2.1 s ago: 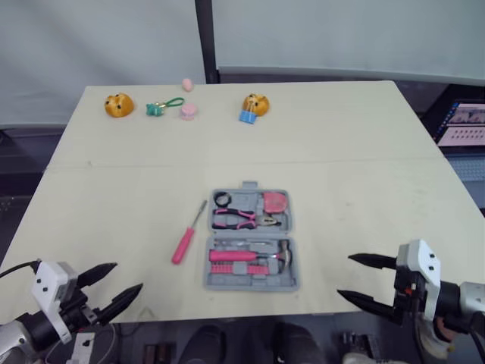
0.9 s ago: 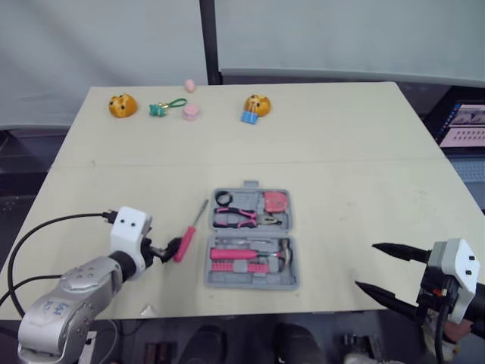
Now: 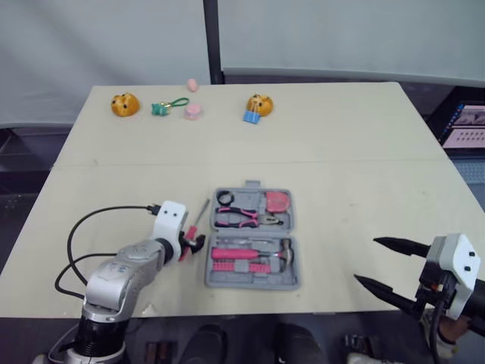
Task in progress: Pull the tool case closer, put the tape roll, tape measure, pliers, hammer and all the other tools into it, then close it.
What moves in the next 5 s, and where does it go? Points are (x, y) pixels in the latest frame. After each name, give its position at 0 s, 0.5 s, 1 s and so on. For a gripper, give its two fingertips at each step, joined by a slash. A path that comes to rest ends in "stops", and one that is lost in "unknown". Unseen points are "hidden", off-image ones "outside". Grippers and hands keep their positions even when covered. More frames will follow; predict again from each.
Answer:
pink-handled screwdriver: (190, 233) (195, 231) (189, 226) (194, 236) (200, 245) (219, 251) (242, 258) (247, 265) (249, 271) (250, 276) (251, 277)
left gripper: (171, 230)/(205, 236) (178, 230)/(208, 234) (183, 231)/(192, 233) (186, 236)/(193, 242) (190, 241)/(194, 252) (209, 244)/(212, 257) (231, 249)/(232, 261) (238, 256)/(239, 268) (242, 265)/(243, 275) (244, 269)/(246, 282) (245, 266)/(249, 288)
right gripper: (373, 239)/(354, 275) (377, 239)/(356, 274) (377, 237)/(356, 271) (373, 238)/(353, 273) (369, 239)/(349, 274) (369, 242)/(349, 277) (370, 248)/(350, 282) (370, 253)/(350, 288) (369, 258)/(350, 294) (368, 262)/(349, 300) (368, 265)/(350, 304)

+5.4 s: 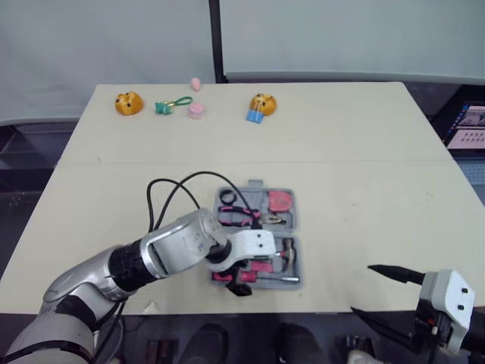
left gripper: (246, 263)/(251, 292) (248, 265)/(251, 285) (250, 268)/(252, 277) (251, 270)/(252, 274) (251, 272)/(251, 276) (249, 273)/(250, 277) (248, 272)/(249, 276) (248, 273)/(249, 277) (248, 273)/(249, 277) (222, 277)/(223, 281) (178, 283)/(179, 285)
right gripper: (368, 266)/(350, 307) (367, 265)/(350, 305) (366, 263)/(349, 304) (366, 262)/(349, 302) (368, 262)/(351, 302) (370, 262)/(352, 301) (373, 261)/(354, 300) (374, 260)/(355, 298) (375, 258)/(356, 297) (370, 263)/(355, 294) (361, 273)/(353, 289)

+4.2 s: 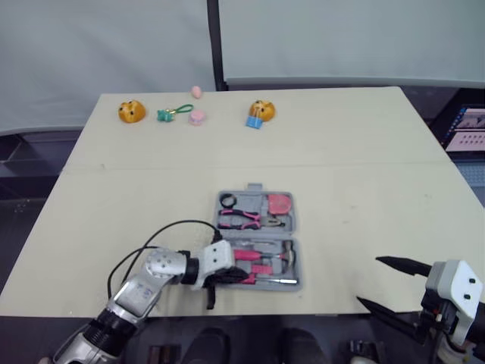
pink-handled screwdriver: (249, 279) (249, 279) (249, 279) (249, 279) (249, 279) (250, 279) (251, 277) (253, 286) (254, 294) (253, 298) (252, 301)
grey tool case: (255, 240) (254, 240) (252, 240) (251, 240) (251, 240) (251, 239) (252, 238) (253, 244) (253, 251) (252, 254) (252, 256)
left gripper: (248, 274)/(249, 278) (204, 279)/(205, 283) (161, 285)/(162, 287) (155, 271)/(156, 273) (193, 242)/(193, 244) (207, 236)/(207, 238) (216, 230)/(216, 232) (218, 238)/(218, 240) (217, 244)/(217, 247) (216, 247)/(216, 249) (216, 249)/(216, 251)
right gripper: (375, 258)/(356, 297) (366, 267)/(354, 292) (357, 276)/(353, 287) (347, 271)/(347, 273) (332, 249)/(332, 252) (311, 240)/(311, 242) (292, 232)/(292, 234) (288, 236)/(288, 238) (289, 242)/(289, 244) (289, 245)/(289, 247) (288, 247)/(288, 249)

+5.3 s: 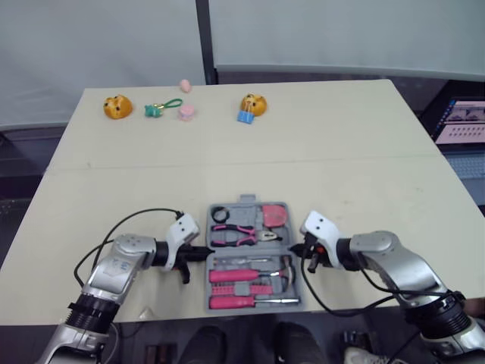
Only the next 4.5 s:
grey tool case: (252, 257) (252, 257) (252, 257) (252, 257) (252, 257) (251, 257) (250, 256) (248, 262) (248, 287) (248, 288)
left gripper: (215, 250)/(215, 253) (188, 258)/(188, 260) (210, 278)/(210, 281) (224, 287)/(224, 290) (228, 287)/(228, 290) (227, 288)/(227, 291) (226, 288)/(226, 291) (201, 296)/(201, 299) (109, 314)/(109, 317) (120, 261)/(120, 263)
right gripper: (288, 248)/(288, 250) (309, 241)/(309, 243) (311, 219)/(311, 222) (309, 209)/(309, 211) (295, 209)/(295, 211) (283, 210)/(283, 213) (275, 211)/(275, 213) (277, 223)/(276, 232) (318, 271)/(314, 309) (360, 269)/(346, 307)

